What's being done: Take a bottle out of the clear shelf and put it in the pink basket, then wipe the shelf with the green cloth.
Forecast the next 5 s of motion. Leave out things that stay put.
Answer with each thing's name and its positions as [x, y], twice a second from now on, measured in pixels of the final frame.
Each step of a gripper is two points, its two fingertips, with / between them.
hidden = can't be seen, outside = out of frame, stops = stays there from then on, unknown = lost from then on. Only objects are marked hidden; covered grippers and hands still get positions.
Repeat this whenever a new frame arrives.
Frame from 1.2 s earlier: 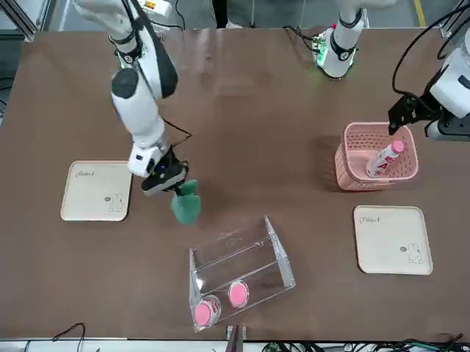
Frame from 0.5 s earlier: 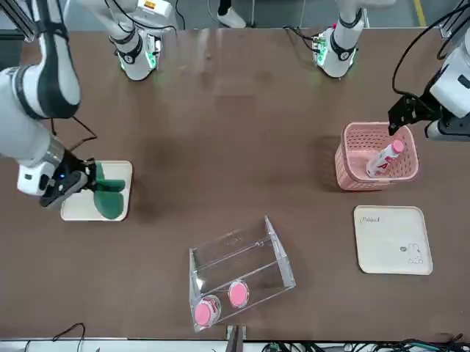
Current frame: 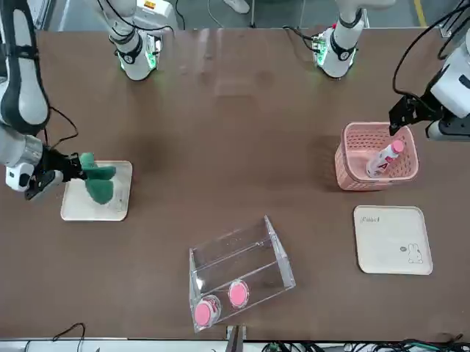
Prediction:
green cloth: [98, 180] [91, 180] [87, 185] [84, 187] [79, 187] stops
left gripper: [86, 178]/[86, 175] [79, 176]/[79, 173] [75, 181]/[75, 178] [70, 186]/[71, 183] [63, 187]/[63, 184] [60, 192]/[64, 184] [59, 198]/[69, 188] [60, 205]/[74, 195] [61, 212]/[80, 201] [60, 200]/[82, 192] [38, 161]/[68, 156]

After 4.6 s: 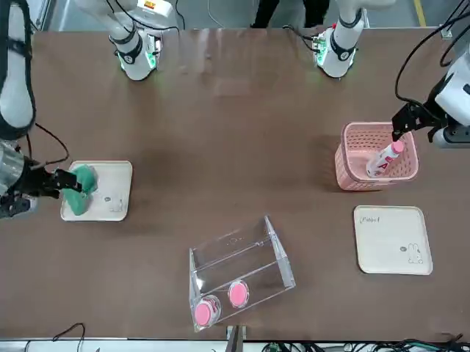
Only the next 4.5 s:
left gripper: [60, 197]/[82, 190] [37, 155]/[66, 152] [29, 130]/[61, 131] [38, 137]/[68, 138] [39, 136]/[70, 136] [39, 136]/[70, 136] [40, 137]/[71, 137] stops

